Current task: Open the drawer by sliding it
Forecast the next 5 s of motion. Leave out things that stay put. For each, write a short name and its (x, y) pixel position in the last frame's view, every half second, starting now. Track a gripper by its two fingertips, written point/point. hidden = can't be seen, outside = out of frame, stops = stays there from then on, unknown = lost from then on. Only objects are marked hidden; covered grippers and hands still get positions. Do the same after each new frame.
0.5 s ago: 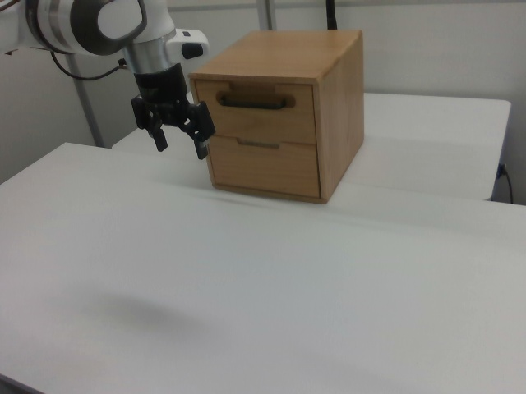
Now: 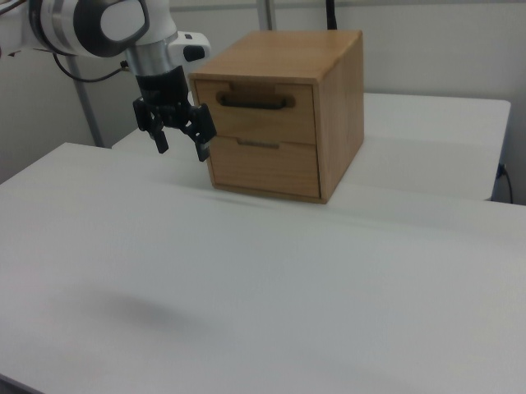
black robot gripper: (164, 152)/(204, 160) (164, 150)/(203, 158) (164, 147)/(203, 156) (174, 140)/(206, 149) (198, 127)/(215, 134) (220, 113)/(225, 120) (236, 102)/(238, 109) (241, 102)/(242, 110) (245, 103)/(247, 111) (247, 104)/(249, 113) (239, 110)/(240, 118)

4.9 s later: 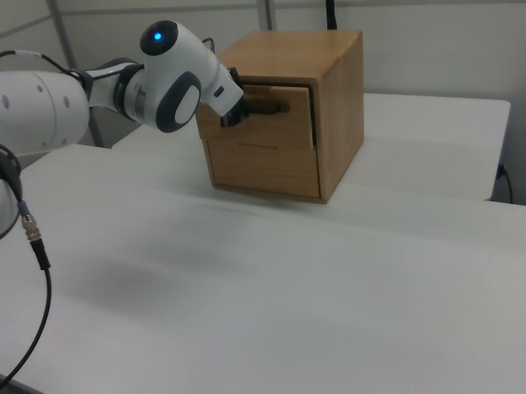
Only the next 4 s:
wooden drawer with black handle: (253, 116) (244, 122) (234, 128) (226, 134) (221, 139) stops
black robot gripper: (242, 108)/(244, 116) (226, 118)/(228, 127) (210, 129)/(213, 137) (197, 139)/(200, 147) (192, 145)/(195, 154) (175, 137)/(177, 147) (170, 139)/(183, 148) (167, 142)/(192, 150) (164, 144)/(199, 151)

